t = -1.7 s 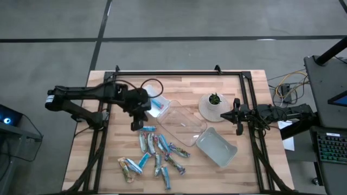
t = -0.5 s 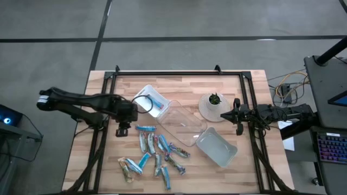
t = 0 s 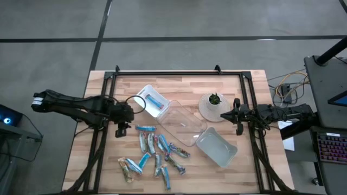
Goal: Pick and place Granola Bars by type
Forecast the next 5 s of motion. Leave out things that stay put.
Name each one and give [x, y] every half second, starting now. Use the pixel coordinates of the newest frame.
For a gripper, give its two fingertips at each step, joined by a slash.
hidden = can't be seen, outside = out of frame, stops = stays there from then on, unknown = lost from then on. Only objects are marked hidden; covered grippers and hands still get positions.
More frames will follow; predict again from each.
blue granola bar: [146, 128] [146, 128] [146, 128] [146, 128] [146, 128] [146, 128] [146, 128] [145, 128] [145, 128] [145, 126] [145, 121]
left gripper: [130, 127]/[131, 115] [133, 128]/[133, 116] [139, 124]/[138, 114] [141, 126]/[139, 117] [140, 129]/[139, 120] [139, 131]/[139, 122] [139, 131]/[139, 125] [139, 130]/[139, 126] [139, 129]/[139, 127] [139, 128]/[139, 125] [139, 123]/[139, 120]

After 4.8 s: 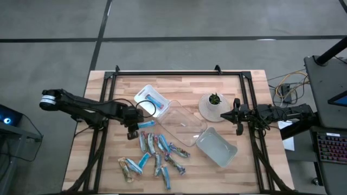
blue granola bar: [145, 125] [146, 116] [147, 107] [149, 103] [151, 101] [152, 102] [152, 103] [152, 105] [152, 106] stops
left gripper: [139, 127]/[139, 124] [140, 118]/[140, 115] [140, 109]/[140, 106] [143, 103]/[144, 101] [145, 100]/[146, 97] [146, 100]/[147, 98] [146, 101]/[147, 99] [146, 103]/[147, 100] [146, 104]/[148, 102] [146, 105]/[148, 103] [146, 107]/[149, 102]

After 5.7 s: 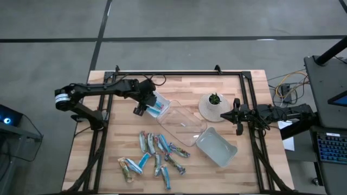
left gripper: [146, 108]/[151, 102] [144, 104]/[148, 98] [141, 102]/[145, 97] [137, 106]/[142, 102] [131, 114]/[137, 111] [127, 118]/[133, 118] [132, 128]/[139, 127] [137, 133]/[144, 132] [138, 135]/[146, 134] stops

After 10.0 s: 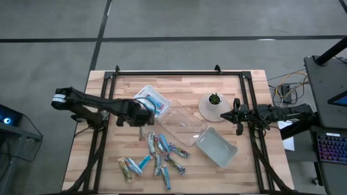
granola bar in blue and clear wrapper: [142, 131] [145, 106] [148, 102] [151, 100] [152, 101] [151, 103] [150, 105] [150, 105] hidden hidden hidden
left gripper: [140, 125]/[143, 125] [142, 102]/[145, 101] [144, 99]/[147, 97] [146, 98]/[148, 96] [147, 99]/[149, 97] [146, 101]/[150, 98] [146, 104]/[151, 98] [146, 105]/[152, 98] [144, 106]/[150, 101] [141, 116]/[146, 110] [138, 129]/[141, 121]

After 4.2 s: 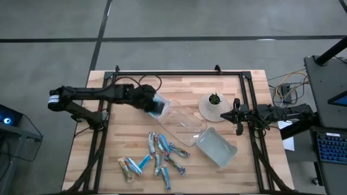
left gripper: [143, 108]/[149, 102] [140, 121]/[144, 114] [136, 134]/[139, 126] [133, 147]/[134, 138] [132, 155]/[134, 147] [130, 163]/[134, 155] [126, 169]/[133, 163] [122, 169]/[130, 163] stops

